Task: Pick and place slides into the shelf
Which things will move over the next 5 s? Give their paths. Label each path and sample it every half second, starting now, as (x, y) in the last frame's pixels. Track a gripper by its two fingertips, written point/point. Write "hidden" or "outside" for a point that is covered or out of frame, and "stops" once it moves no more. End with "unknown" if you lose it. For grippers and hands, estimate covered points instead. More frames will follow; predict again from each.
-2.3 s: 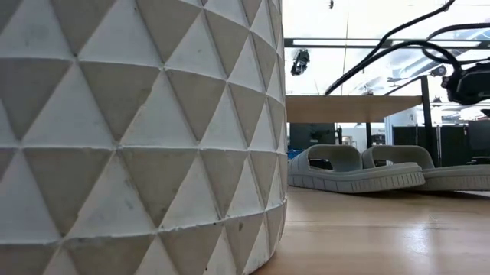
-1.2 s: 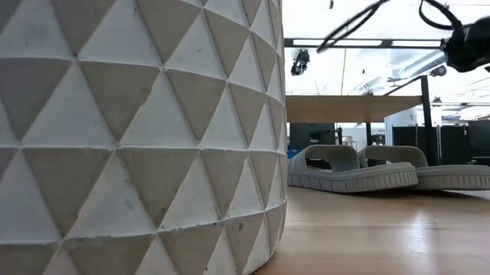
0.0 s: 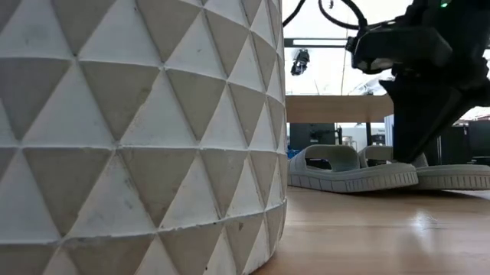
robot's left gripper: (234, 27)/(234, 27) (220, 20)/(220, 20) (180, 4)/(180, 4) outside outside outside outside outside (12, 117)/outside (34, 133)/(33, 134) (47, 64)/(47, 64)
robot's right gripper: (399, 161)/(402, 161) (363, 158)/(366, 158) (302, 89)/(305, 90) (307, 16)/(311, 20) (364, 7)/(375, 16) (366, 9)/(378, 18) (367, 14)/(379, 22) (370, 18)/(382, 26) (372, 23)/(385, 30) stops

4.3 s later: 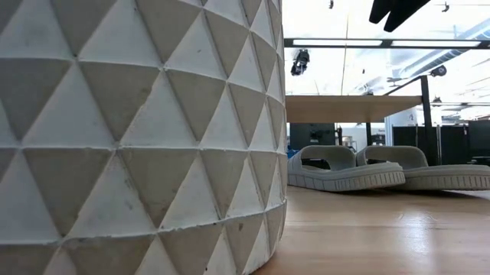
robot's left gripper: (29, 126)/(18, 133) (44, 114)/(44, 114) outside outside (277, 46)/(277, 46) (275, 100)/(275, 100) (268, 115)/(268, 115) (270, 128)/(270, 128) (275, 124)/(281, 129) (288, 104)/(294, 107) outside
robot's right gripper: (374, 24)/(386, 31) (375, 24)/(388, 32) (374, 24)/(387, 31) outside/(393, 7) outside/(398, 8) outside/(400, 13) (383, 3)/(401, 15) (384, 3)/(401, 15) (384, 3)/(401, 15) stops

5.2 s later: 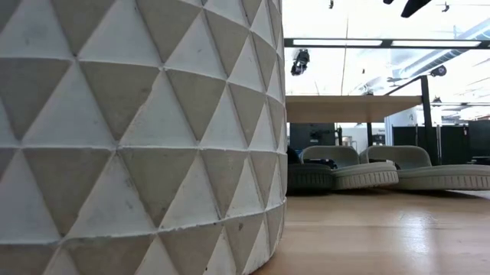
black slide sandal: (291, 171) (291, 171) (291, 171) (291, 171) (291, 171) (291, 171) (291, 171) (291, 171) (291, 171) (288, 171) (275, 170)
robot's left gripper: outside outside outside outside outside outside outside (11, 36)/(10, 36) (140, 17)/(140, 17) (198, 74)/(198, 74) (208, 113)/(208, 113)
robot's right gripper: (388, 5)/(404, 16) (389, 11)/(404, 21) (389, 13)/(405, 23) (390, 16)/(406, 25) stops

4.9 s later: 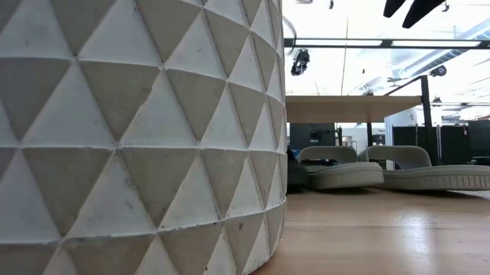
robot's left gripper: (216, 103)/(216, 103) (213, 108)/(213, 108) (208, 134)/(208, 134) (218, 134)/(218, 134) (221, 133)/(225, 140) (220, 107)/(226, 106) outside outside (122, 31)/(124, 18) (108, 49)/(111, 39) (97, 44)/(96, 35)
robot's right gripper: (387, 18)/(404, 27) (388, 18)/(404, 27) (388, 18)/(403, 27) (388, 18)/(403, 27) (388, 18)/(403, 27) (394, 20)/(410, 29) (419, 6)/(434, 23) (314, 33)/(342, 64) (217, 88)/(249, 113) (222, 111)/(222, 111) (210, 116)/(210, 116)

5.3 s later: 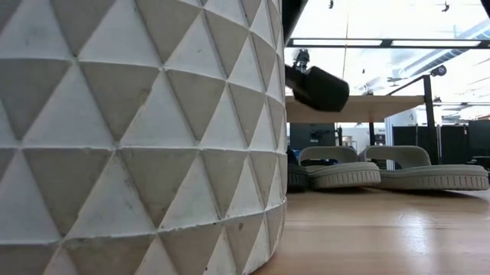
black slide sandal: (275, 170) (275, 170) (275, 170) (275, 170) (275, 170) (275, 170) (266, 170) (260, 170) stops
robot's right gripper: (210, 136)/(210, 136) (203, 166)/(203, 166) (209, 169)/(209, 169) (184, 162)/(184, 162) (246, 158)/(246, 158) (277, 169)/(277, 169) (276, 175)/(276, 175) (289, 164)/(289, 164) (379, 152)/(379, 152) (366, 149)/(366, 149) (370, 166)/(371, 166)

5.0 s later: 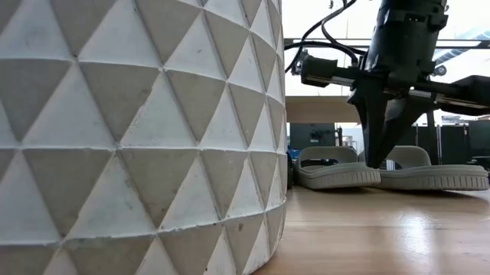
gray slide sandal: (338, 168) (332, 168) (327, 167) stops
gray slide sandal: (419, 170) (419, 170) (419, 170) (419, 170) (419, 170) (410, 170) (396, 169) (394, 169) (394, 169) (391, 168) (389, 168)
robot's right gripper: (370, 166)/(371, 166) (355, 173)/(355, 173) (346, 163)/(346, 163) (435, 121)/(435, 121) outside (460, 185)/(460, 185) (425, 181)/(425, 181) (451, 153)/(451, 153) (451, 163)/(451, 163) (419, 167)/(419, 167) (419, 163)/(419, 163)

